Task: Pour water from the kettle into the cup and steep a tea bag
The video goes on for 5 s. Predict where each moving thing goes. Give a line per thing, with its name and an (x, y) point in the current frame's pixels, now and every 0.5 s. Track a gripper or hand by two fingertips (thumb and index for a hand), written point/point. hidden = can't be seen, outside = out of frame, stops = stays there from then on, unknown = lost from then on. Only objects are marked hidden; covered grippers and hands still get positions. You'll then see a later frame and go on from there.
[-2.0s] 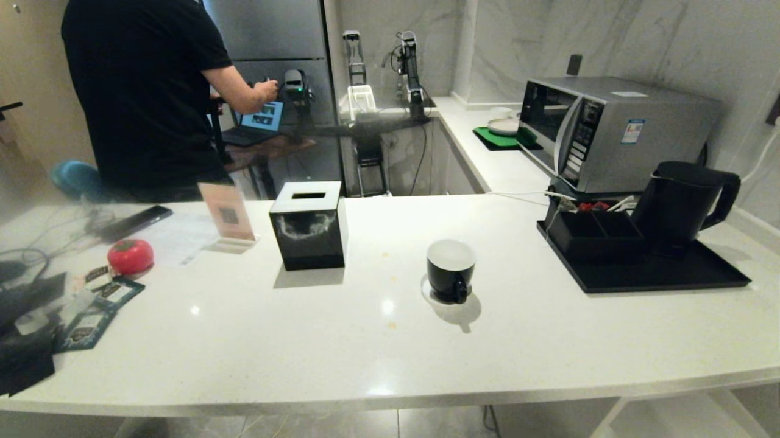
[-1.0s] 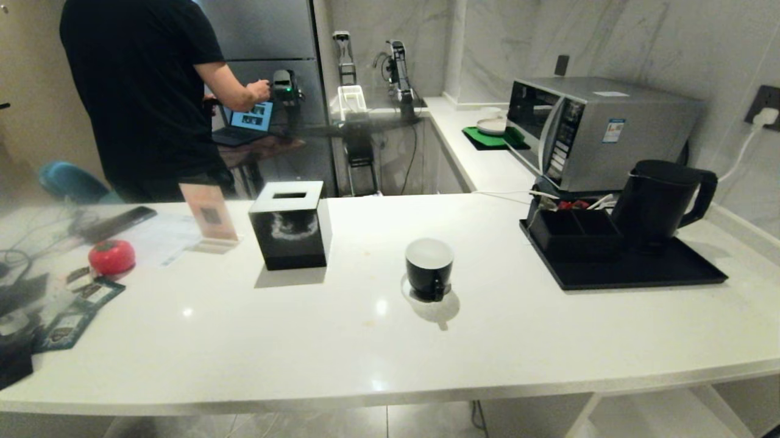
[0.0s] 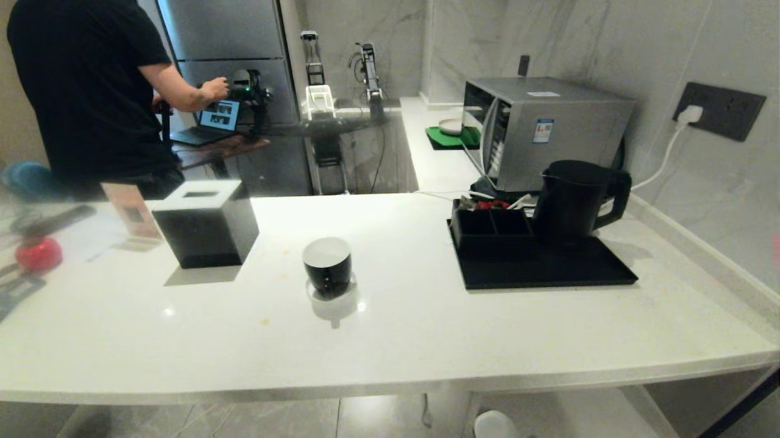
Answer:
hand on the right: (219, 80)/(227, 79) (207, 78)/(214, 77) (201, 77)/(208, 75) (202, 92)/(210, 91) (209, 107)/(217, 106) (219, 113)/(226, 115) (224, 115)/(231, 118) (226, 115)/(232, 117) (228, 114)/(234, 116) stops
robot's right gripper: outside outside outside outside outside outside outside (727, 278)/(729, 279) (669, 249)/(670, 250) (616, 226)/(645, 229) (607, 214)/(650, 220)

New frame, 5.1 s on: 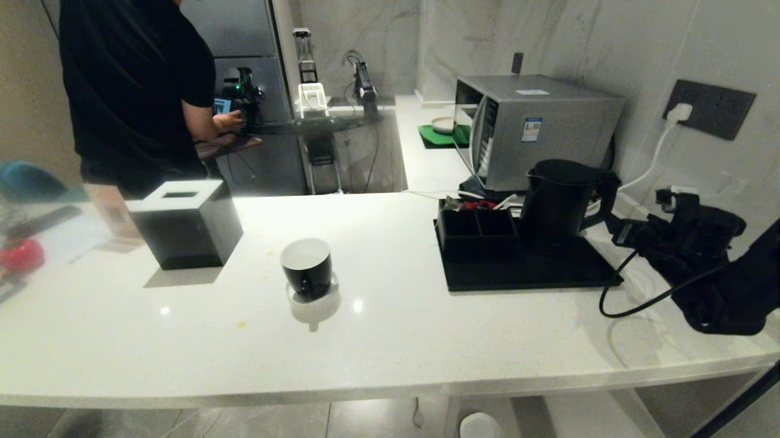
small pink cup: hidden hidden hidden hidden hidden hidden hidden (388, 79) (383, 36) (382, 30) (385, 53)
hand on the right: (233, 113)/(240, 114) (234, 115)/(241, 116) (235, 116)/(243, 117) (236, 118)/(244, 118) (234, 115)/(242, 117) (227, 112)/(236, 115) (206, 95)/(215, 97) (169, 75)/(177, 76) (140, 80)/(150, 84) (147, 78)/(157, 82) (183, 86)/(192, 87)
robot's right gripper: (606, 212)/(650, 218) (603, 197)/(651, 205) (600, 192)/(648, 200) (594, 190)/(641, 198) (591, 184)/(637, 191) (589, 181)/(635, 189) (587, 179)/(632, 187) (596, 181)/(618, 185) (600, 180)/(612, 182) (602, 176)/(614, 178) (606, 174)/(619, 176)

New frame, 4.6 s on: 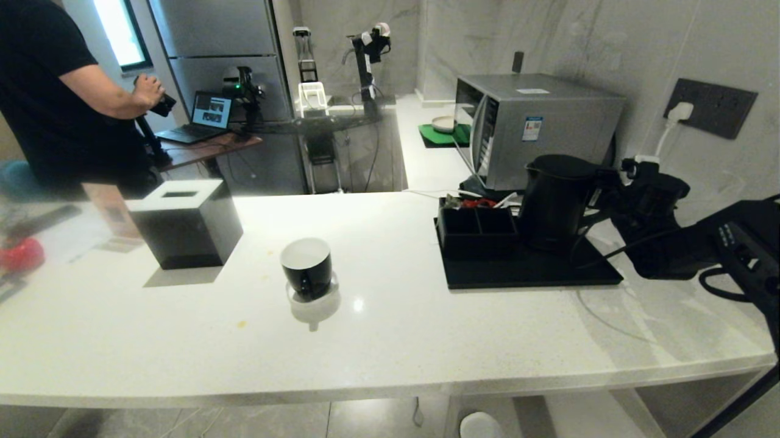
black electric kettle: (561, 198) (562, 197) (570, 198) (582, 201) (586, 202) (592, 202) (590, 204) (588, 206) (585, 208) (586, 207) (592, 207)
small pink cup: (381, 29) (385, 58) (389, 78) (393, 85) (398, 87) stops
hand on the right: (149, 78)/(158, 82) (190, 88)/(198, 88) (205, 97)/(214, 97) (214, 97)/(222, 95) (215, 95)/(224, 93) (213, 93)/(221, 90) (210, 86)/(218, 82) (203, 77)/(211, 74) (208, 83)/(217, 81) (213, 88)/(221, 87) (215, 95)/(222, 96)
robot's right gripper: (603, 176)/(614, 178) (607, 174)/(620, 176) (618, 176)/(631, 178) (632, 177)/(645, 180) (647, 172)/(661, 175) (648, 174)/(663, 177) (648, 174)/(664, 177) (646, 176)/(661, 179) (642, 179)/(657, 182) (643, 179)/(658, 182) (651, 176)/(666, 179)

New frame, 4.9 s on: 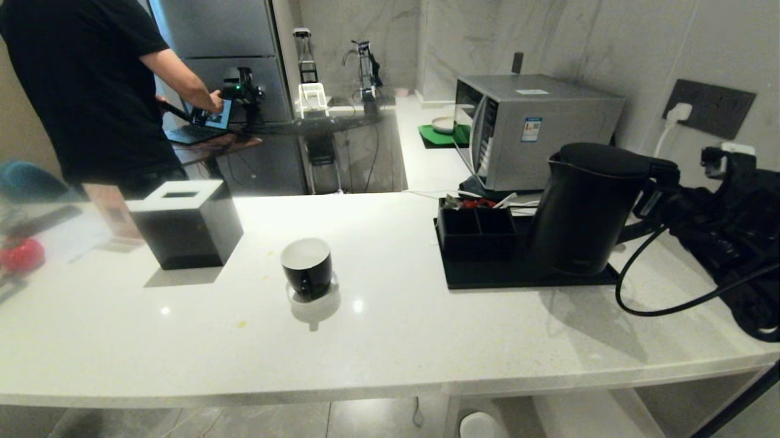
black electric kettle: (590, 206) (599, 211) (608, 216) (612, 223) (611, 225) (606, 226) (603, 226) (604, 227) (605, 227) (596, 230) (582, 232)
small pink cup: (401, 90) (401, 90) (401, 90) (401, 90) (401, 90) (402, 92) (409, 92) (416, 92) (421, 92) stops
hand on the right: (214, 94)/(222, 94) (217, 99)/(223, 101) (219, 103)/(225, 108) (223, 107)/(229, 112) (229, 114)/(235, 120) (236, 116)/(241, 122) (249, 117)/(254, 124) (260, 115)/(265, 122) (267, 112)/(272, 118) (265, 111)/(272, 115) (258, 112)/(267, 113)
robot's right gripper: (648, 176)/(663, 179) (660, 191)/(676, 195) (671, 189)/(688, 192) (673, 193)/(690, 196) (672, 194)/(689, 198) (670, 197)/(687, 201) (667, 197)/(683, 200) (666, 197)/(683, 200) (666, 197)/(683, 200) (651, 196)/(668, 199) (642, 195)/(659, 198)

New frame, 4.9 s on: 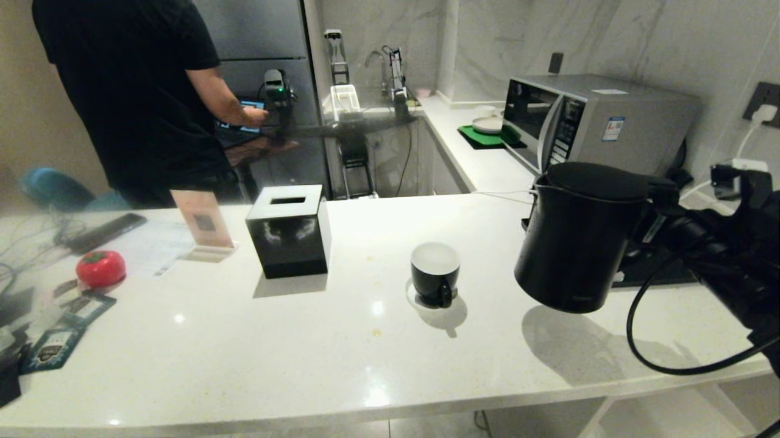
black electric kettle: (583, 232) (575, 232) (568, 238) (555, 238) (545, 232) (541, 228) (536, 225) (532, 226) (530, 226) (525, 227) (522, 229)
small yellow cup: hidden (388, 96) (376, 79) (371, 73) (370, 71) (374, 78) (392, 80) (409, 79) (416, 84) (421, 89) (424, 93)
hand on the right: (260, 111)/(268, 113) (249, 117)/(257, 113) (241, 118)/(249, 111) (241, 113)/(249, 107) (244, 114)/(252, 108) (244, 97)/(253, 95) (239, 84)/(247, 81) (235, 84)/(243, 81) (246, 93)/(254, 92) (253, 98)/(260, 97) (255, 99)/(263, 99)
robot's right gripper: (642, 196)/(658, 198) (631, 195)/(648, 196) (621, 192)/(638, 192) (600, 189)/(617, 187) (590, 181)/(606, 178) (584, 174)/(600, 170) (575, 173)/(591, 168) (570, 170)/(585, 164) (561, 171)/(575, 163) (552, 172)/(566, 163) (544, 171)/(556, 162)

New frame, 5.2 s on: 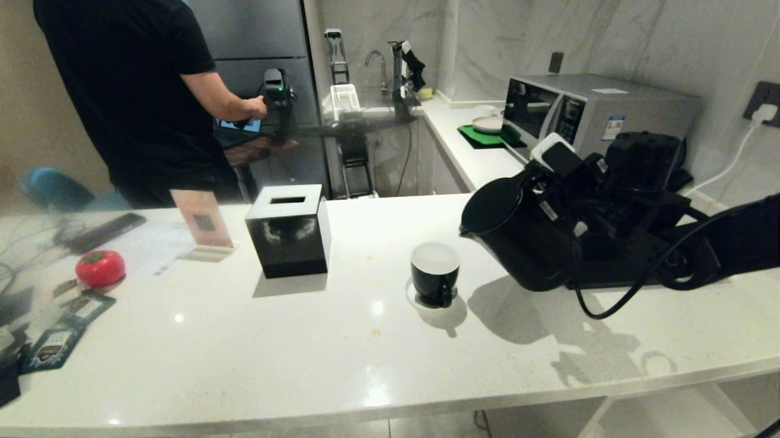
hand on the right: (256, 100)/(263, 99) (250, 90)/(258, 86) (248, 97)/(254, 99) (246, 106)/(251, 113) (249, 111)/(253, 118) (253, 114)/(260, 120) (259, 116)/(267, 119) (263, 116)/(272, 118) (266, 118)/(275, 122) stops
robot's right gripper: (543, 172)/(555, 162) (537, 171)/(549, 160) (533, 169)/(544, 158) (532, 171)/(542, 160) (530, 173)/(541, 162) stops

